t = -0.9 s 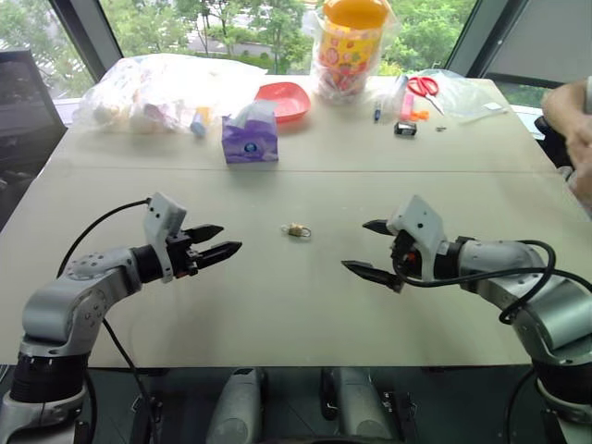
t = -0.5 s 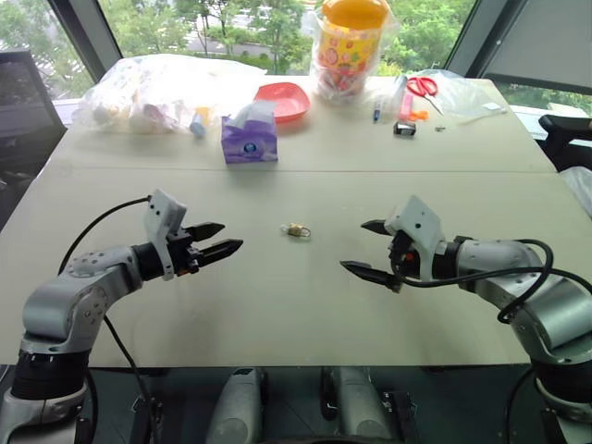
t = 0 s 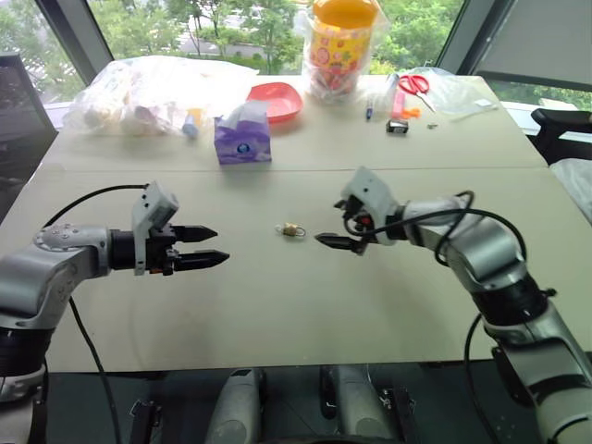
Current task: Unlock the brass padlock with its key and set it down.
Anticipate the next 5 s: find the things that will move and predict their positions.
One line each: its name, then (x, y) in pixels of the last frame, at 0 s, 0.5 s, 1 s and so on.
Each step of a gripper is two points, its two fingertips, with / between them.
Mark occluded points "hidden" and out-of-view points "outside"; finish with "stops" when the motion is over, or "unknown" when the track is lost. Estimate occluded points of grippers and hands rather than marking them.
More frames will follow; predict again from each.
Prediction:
brass padlock: (293, 230) (292, 229) (290, 230) (293, 191) (295, 188) (296, 189) (299, 197) (296, 190) stops
small silver key: (280, 228) (278, 228) (278, 228) (277, 191) (279, 187) (281, 188) (284, 196) (280, 188) stops
left gripper: (218, 234)/(230, 255) (222, 237)/(236, 259) (226, 234)/(240, 255) (251, 191)/(262, 203) (271, 185)/(279, 193) (282, 185)/(284, 189) (287, 195)/(288, 197) (277, 190)/(281, 197) (288, 181)/(292, 190) stops
right gripper: (333, 205)/(314, 237) (295, 212)/(281, 244) (286, 223)/(280, 234) (286, 182)/(282, 195) (287, 180)/(284, 193) (288, 181)/(286, 193) (292, 190)/(290, 203) (289, 182)/(286, 195) (287, 178)/(286, 192) (294, 168)/(287, 203) (312, 153)/(294, 197)

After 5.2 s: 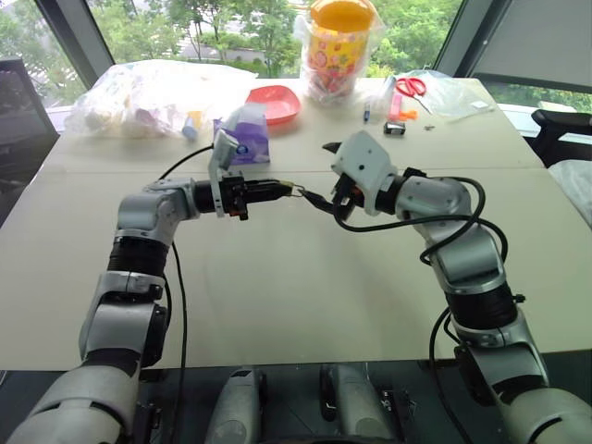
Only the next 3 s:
brass padlock: (291, 189) (291, 194) (290, 197) (291, 198) (291, 199) (291, 201) (301, 204)
small silver key: (275, 187) (275, 191) (273, 194) (274, 194) (275, 195) (275, 193) (285, 198)
left gripper: (290, 185)/(292, 191) (289, 190)/(293, 196) (288, 193)/(292, 200) (288, 194)/(292, 201) (289, 194)/(292, 202) (289, 192)/(292, 200) (299, 197)/(303, 203)
right gripper: (322, 146)/(298, 190) (318, 153)/(294, 193) (317, 158)/(293, 195) (320, 160)/(295, 195) (323, 163)/(297, 194) (319, 166)/(293, 199) (363, 193)/(342, 230)

